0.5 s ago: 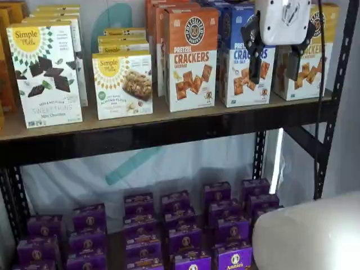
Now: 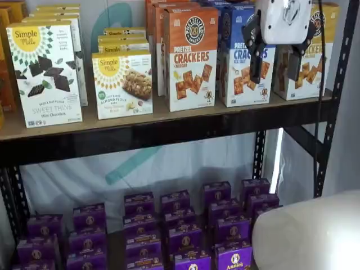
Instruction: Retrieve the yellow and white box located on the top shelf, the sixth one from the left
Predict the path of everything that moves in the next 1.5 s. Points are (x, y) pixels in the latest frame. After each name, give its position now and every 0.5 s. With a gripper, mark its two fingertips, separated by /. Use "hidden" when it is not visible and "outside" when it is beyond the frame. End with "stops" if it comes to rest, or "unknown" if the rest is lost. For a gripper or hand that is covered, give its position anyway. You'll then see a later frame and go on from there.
white gripper with black fingers: (255, 83)/(294, 80) (264, 71)/(299, 67) (273, 61)/(305, 59) (280, 53)/(309, 52)

